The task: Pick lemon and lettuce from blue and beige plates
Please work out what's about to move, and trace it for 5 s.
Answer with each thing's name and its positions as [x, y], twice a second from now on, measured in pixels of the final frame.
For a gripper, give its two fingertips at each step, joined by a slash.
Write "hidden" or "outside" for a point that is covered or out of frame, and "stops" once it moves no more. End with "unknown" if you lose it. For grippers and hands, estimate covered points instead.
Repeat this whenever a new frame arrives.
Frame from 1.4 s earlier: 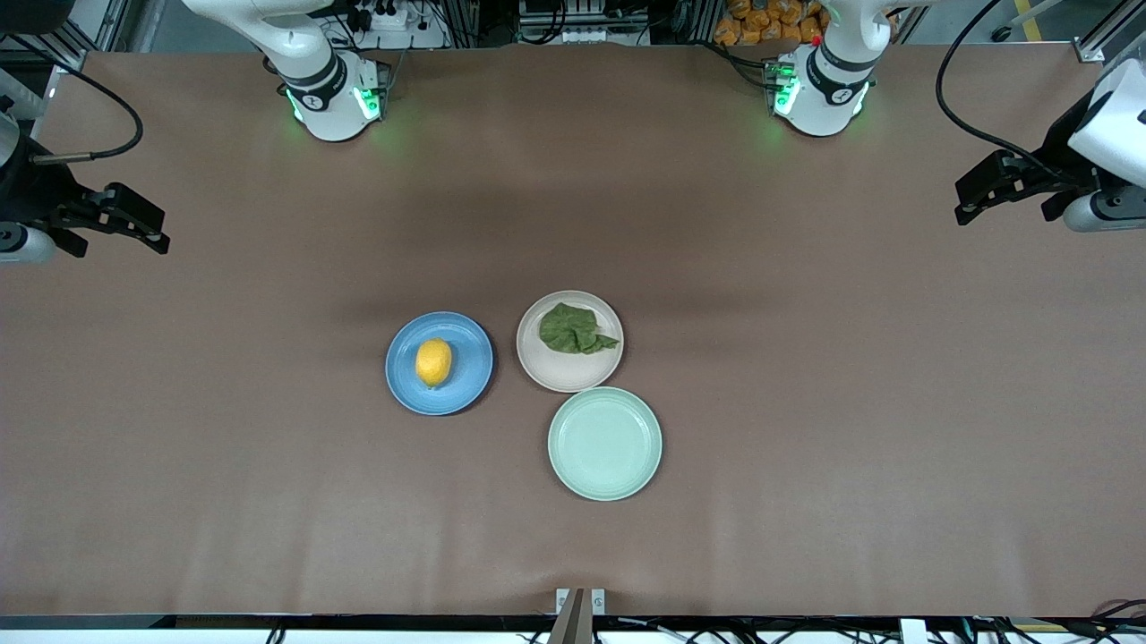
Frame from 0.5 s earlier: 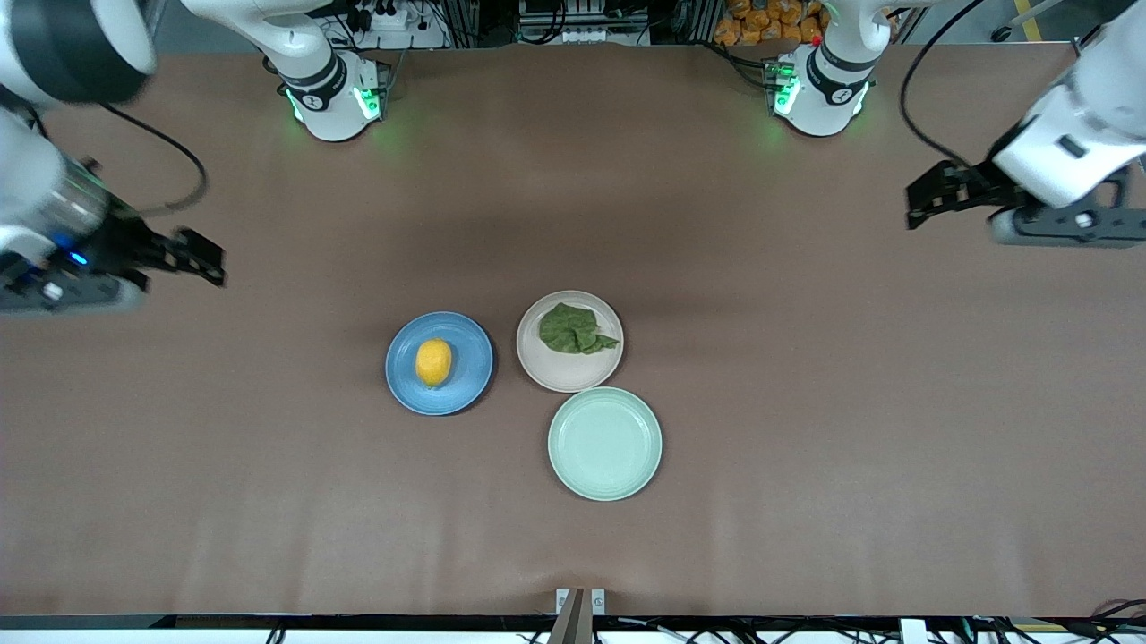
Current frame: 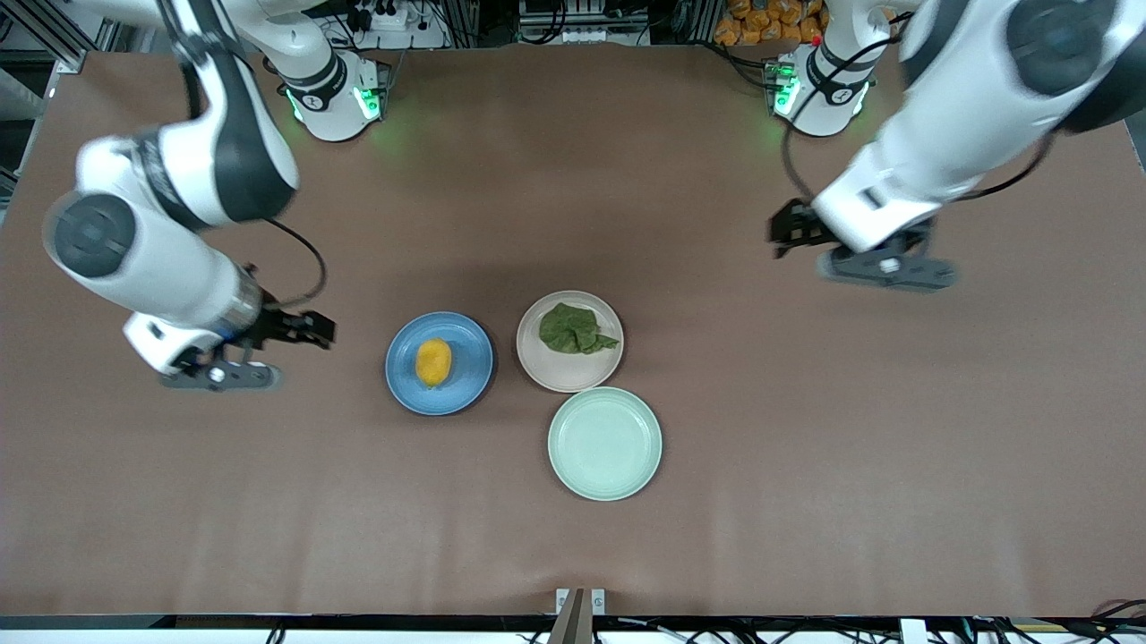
yellow lemon: [433, 361] [433, 361] [433, 361] [433, 361] [435, 363] [400, 365] [352, 351] [303, 336] stops
green lettuce leaf: [575, 329] [575, 329] [575, 329] [575, 329] [575, 329] [575, 329] [575, 329] [575, 329] [576, 331] [578, 333] [639, 341]
robot's left gripper: [778, 253]/[846, 263] [656, 287]/[715, 300] [587, 314]/[640, 330] [549, 309]/[597, 328] [544, 309]/[588, 329] [544, 310]/[586, 331] [551, 314]/[591, 334] [557, 319]/[590, 335] [570, 327]/[586, 335] [589, 331]/[591, 332] [612, 327]/[614, 328]
robot's right gripper: [264, 343]/[324, 342] [366, 370]/[419, 371] [401, 374]/[450, 372] [409, 366]/[456, 364] [415, 362]/[453, 362] [393, 366]/[424, 366] [301, 347]/[332, 346] [284, 335]/[314, 335] [284, 331]/[316, 331] [259, 338]/[306, 338] [187, 338]/[243, 337]

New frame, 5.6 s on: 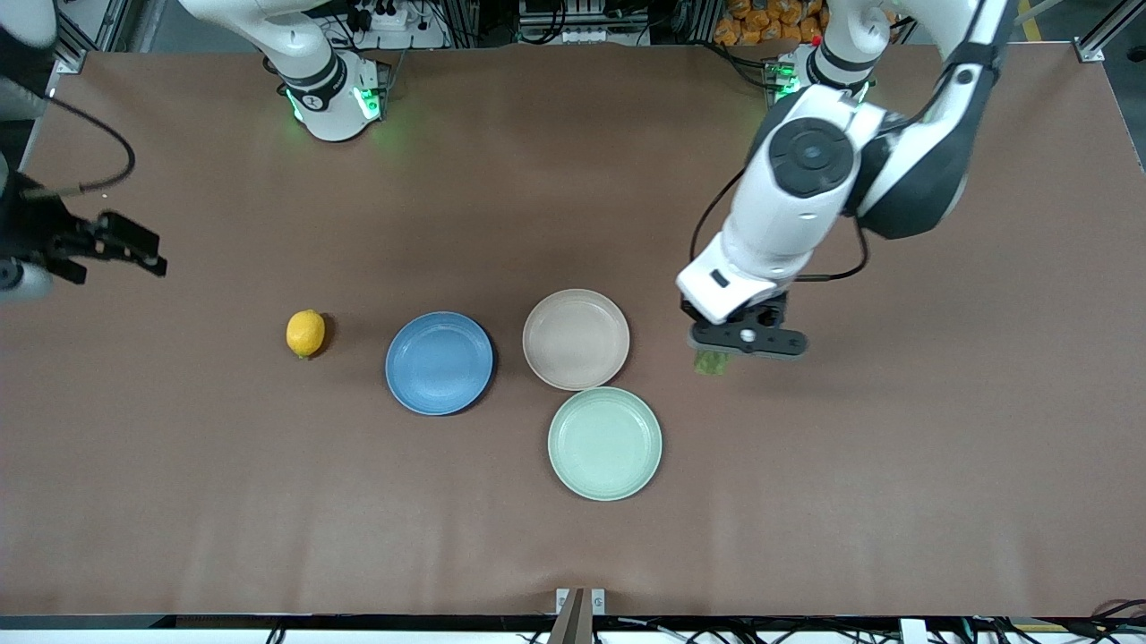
green lettuce leaf: [714, 351] [821, 350] [884, 349] [865, 365] [840, 386] stops
robot's left gripper: [715, 333]/[717, 333] [840, 324]/[842, 324] [890, 330]/[892, 331] [858, 360]/[860, 360] [848, 376]/[863, 376] [861, 389]/[915, 389] [925, 331]/[996, 330] [971, 278]/[1048, 275] [1004, 249]/[1084, 244] [1010, 239]/[1091, 233] [996, 230]/[1075, 224]
robot's right gripper: [89, 279]/[162, 272] [103, 259]/[177, 248] stops

